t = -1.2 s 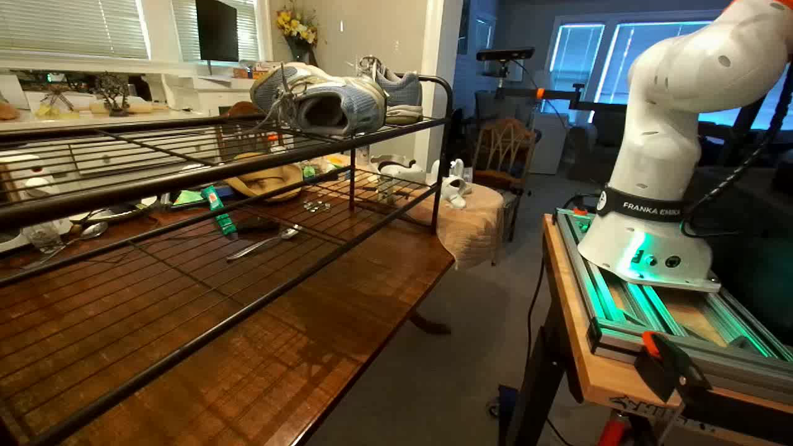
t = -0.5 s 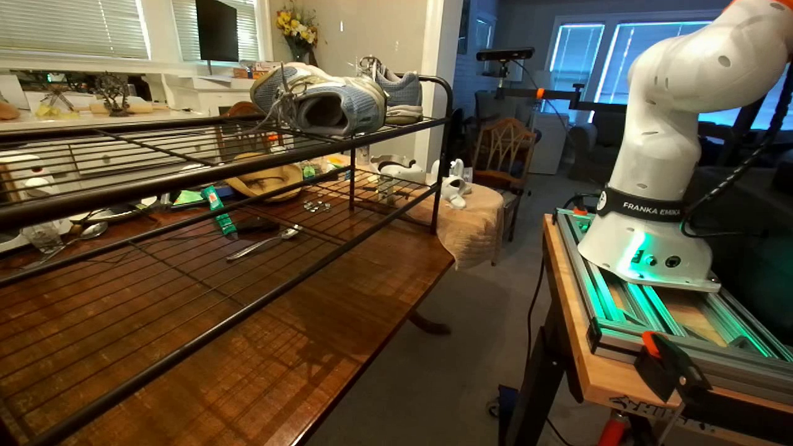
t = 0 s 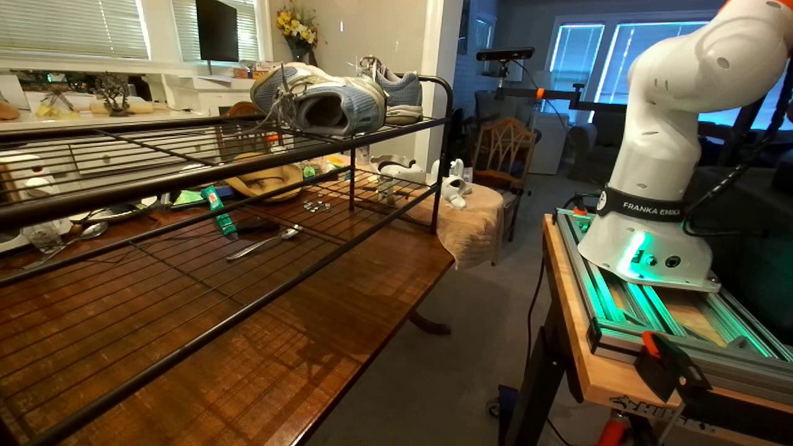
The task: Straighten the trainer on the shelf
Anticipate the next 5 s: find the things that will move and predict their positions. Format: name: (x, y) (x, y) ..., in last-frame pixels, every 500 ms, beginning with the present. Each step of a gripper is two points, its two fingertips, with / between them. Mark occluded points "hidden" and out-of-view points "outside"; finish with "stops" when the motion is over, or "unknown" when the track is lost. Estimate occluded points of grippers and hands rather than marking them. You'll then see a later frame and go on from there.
gripper: outside (396, 5)/(390, 24) (389, 28)/(379, 56) (388, 47)/(371, 75) (387, 56)/(367, 83) (385, 59)/(360, 84) (368, 66)/(335, 85) (363, 75)/(333, 98) (349, 84)/(337, 96) (345, 76)/(336, 84) (331, 60)/(328, 61)

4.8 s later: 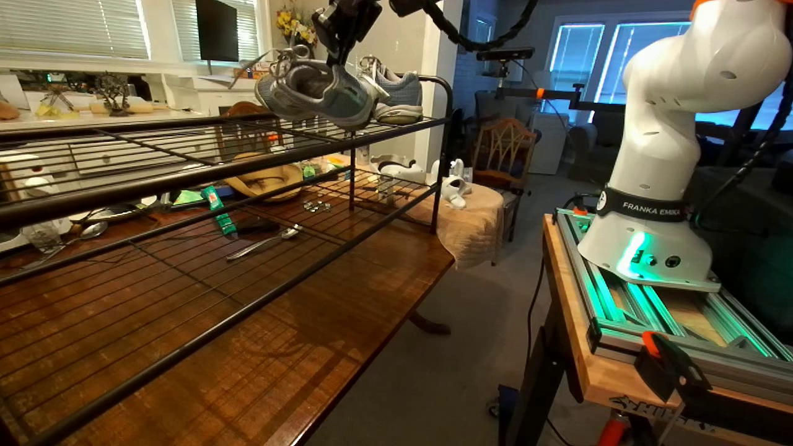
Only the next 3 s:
gripper: (335, 64)/(331, 66) (329, 60)/(326, 60) (349, 66)/(346, 67) (366, 70)/(360, 72) (377, 56)/(351, 62) (385, 33)/(351, 38) (393, 9)/(360, 10)

